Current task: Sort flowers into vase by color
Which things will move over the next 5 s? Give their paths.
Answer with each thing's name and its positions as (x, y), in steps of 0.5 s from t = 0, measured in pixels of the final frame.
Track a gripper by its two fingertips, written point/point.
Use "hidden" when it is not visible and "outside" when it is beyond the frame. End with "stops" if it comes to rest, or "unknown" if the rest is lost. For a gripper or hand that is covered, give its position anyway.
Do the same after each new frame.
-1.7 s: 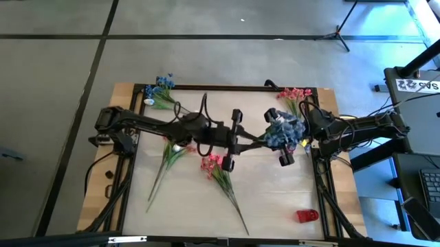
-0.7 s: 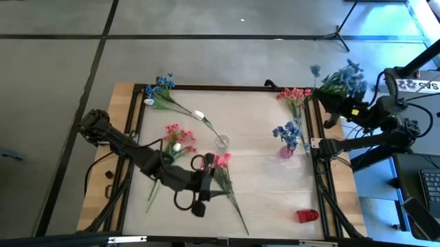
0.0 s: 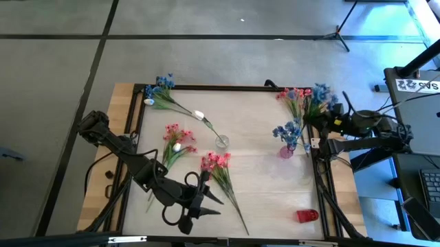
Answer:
blue flower bunch: (318, 106) (311, 111) (308, 113) (306, 112) (303, 112) (300, 115) (299, 117) (298, 125) (300, 133) stops
robot's right gripper: (303, 118)/(303, 117) (298, 125)/(299, 124) (297, 126)/(297, 126) (295, 123)/(296, 122) (294, 123)/(295, 122) (292, 128)/(292, 127) (290, 133)/(292, 129) (292, 136)/(293, 132) (295, 144)/(295, 140) stops

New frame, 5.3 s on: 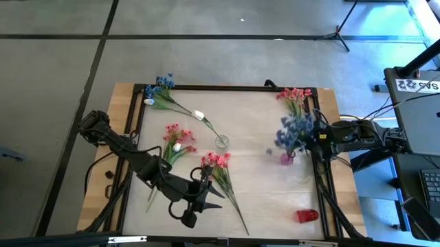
blue flower bunch: (298, 132) (298, 132) (298, 132) (300, 138) (301, 140) (301, 140) (300, 139) (300, 139) (300, 139) (300, 140) (297, 142)
robot's left gripper: (224, 198)/(221, 206) (245, 190)/(244, 198) (263, 173)/(263, 180) (262, 174)/(263, 181) (262, 174)/(262, 181) (247, 188)/(246, 196) (195, 170)/(198, 177) (166, 132)/(171, 135) (165, 110)/(170, 110) (167, 99)/(171, 97) (168, 98)/(172, 96)
robot's right gripper: (296, 145)/(296, 141) (296, 146)/(296, 141) (296, 146)/(296, 141) (298, 154)/(298, 147) (308, 157)/(307, 151) (323, 149)/(319, 143) (330, 134)/(326, 126) (329, 136)/(325, 128) (328, 135)/(325, 128) (319, 135)/(317, 128) (312, 139)/(310, 132)

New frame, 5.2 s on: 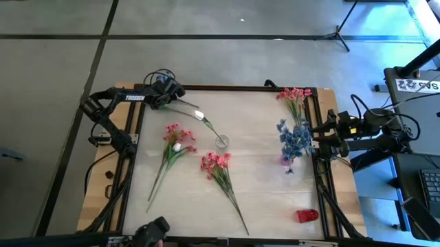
blue flower bunch: (166, 92) (167, 100) (167, 107) (167, 115) (178, 145) (180, 151) (180, 151) (182, 151) (185, 153) (195, 163) (202, 170)
pink flower bunch: (222, 180) (222, 180) (222, 180) (222, 180) (222, 180) (222, 180) (222, 180) (222, 180) (222, 180) (225, 191) (232, 218)
pink flower bunch: (173, 150) (173, 150) (173, 150) (173, 150) (173, 150) (173, 150) (173, 150) (173, 150) (173, 150) (176, 152) (180, 155)
robot's left gripper: (169, 97)/(172, 96) (172, 97)/(172, 97) (170, 86)/(170, 86) (172, 116)/(172, 116) (178, 158)/(178, 158) (175, 160)/(178, 162) (173, 158)/(177, 162) (176, 161)/(180, 165) (180, 162)/(181, 163) (183, 182)/(183, 183) (187, 175)/(187, 176)
robot's right gripper: (312, 139)/(310, 132) (322, 130)/(320, 122) (327, 123)/(325, 115) (330, 118)/(328, 110) (330, 115)/(328, 108) (329, 114)/(327, 107) (328, 113)/(327, 106) (328, 114)/(327, 107) (328, 115)/(327, 107) (336, 124)/(331, 115) (311, 137)/(306, 128)

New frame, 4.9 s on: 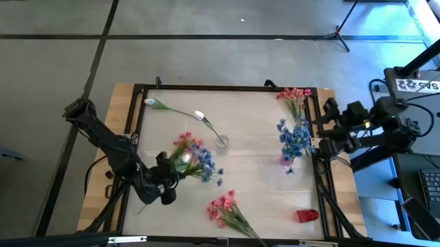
blue flower bunch: (199, 167) (210, 183) (217, 187) (219, 191) (229, 189) (242, 183) (247, 173) (269, 165) (302, 156) (326, 151) (328, 159)
robot's left gripper: (185, 176)/(185, 177) (196, 188)/(195, 189) (203, 187)/(202, 188) (208, 196)/(207, 197) (227, 190)/(226, 191) (236, 185)/(235, 187) (239, 179)/(238, 180) (239, 174)/(238, 179) (220, 207)/(217, 215) (222, 201)/(219, 210) (224, 197)/(222, 205)
robot's right gripper: (314, 134)/(310, 125) (303, 147)/(297, 137) (296, 182)/(286, 172) (287, 209)/(279, 197) (256, 205)/(254, 192) (241, 195)/(238, 175) (235, 184)/(232, 170) (233, 173)/(233, 172) (282, 157)/(281, 155) (310, 165)/(310, 164) (312, 169)/(312, 168)

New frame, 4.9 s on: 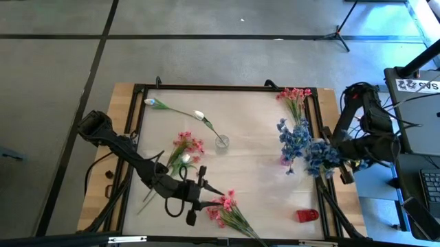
blue flower bunch: (296, 143) (296, 143) (296, 143) (296, 143) (297, 143) (297, 143) (297, 145) (297, 148) (296, 148) (292, 139) (292, 133)
small blue flower bunch: (290, 143) (290, 143) (290, 143) (290, 142) (290, 142) (290, 141) (290, 145) (291, 149) (290, 150) (287, 141) (287, 134)
blue flower bunch: (324, 158) (342, 166) (343, 167) (336, 163) (323, 157) (309, 150) (308, 150) (306, 150) (305, 150) (298, 141) (296, 135)
purple glass vase: (287, 159) (287, 159) (287, 159) (287, 159) (287, 159) (287, 159) (288, 162) (288, 164) (287, 165) (280, 168) (273, 166)
robot's right gripper: (309, 164)/(308, 163) (326, 173)/(325, 173) (329, 172)/(329, 171) (319, 167)/(319, 167) (308, 159)/(308, 159) (299, 152)/(299, 151) (295, 149)/(295, 148) (292, 160)/(292, 158) (290, 167)/(291, 160) (291, 173)/(292, 162) (291, 175)/(291, 165)

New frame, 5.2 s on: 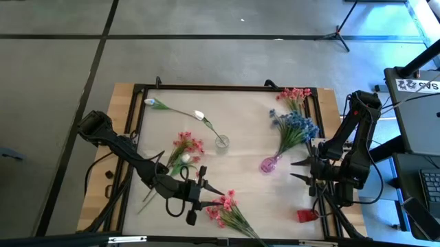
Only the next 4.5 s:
purple glass vase: (269, 164) (269, 164) (269, 164) (269, 163) (267, 162) (266, 161) (267, 166) (268, 170) (269, 174) (270, 177)
robot's left gripper: (224, 196)/(222, 204) (224, 193)/(223, 201) (225, 170)/(225, 178) (217, 154)/(218, 161) (218, 154)/(219, 161) (217, 154)/(218, 161) (217, 154)/(218, 161) (214, 156)/(215, 163) (212, 158)/(212, 162) (208, 169)/(208, 172)
robot's right gripper: (290, 174)/(291, 165) (282, 164)/(286, 159) (277, 153)/(283, 154) (270, 158)/(282, 164) (273, 152)/(281, 157) (273, 152)/(278, 155) (273, 154)/(280, 158) (273, 158)/(280, 161) (279, 167)/(287, 172) (276, 167)/(283, 172)

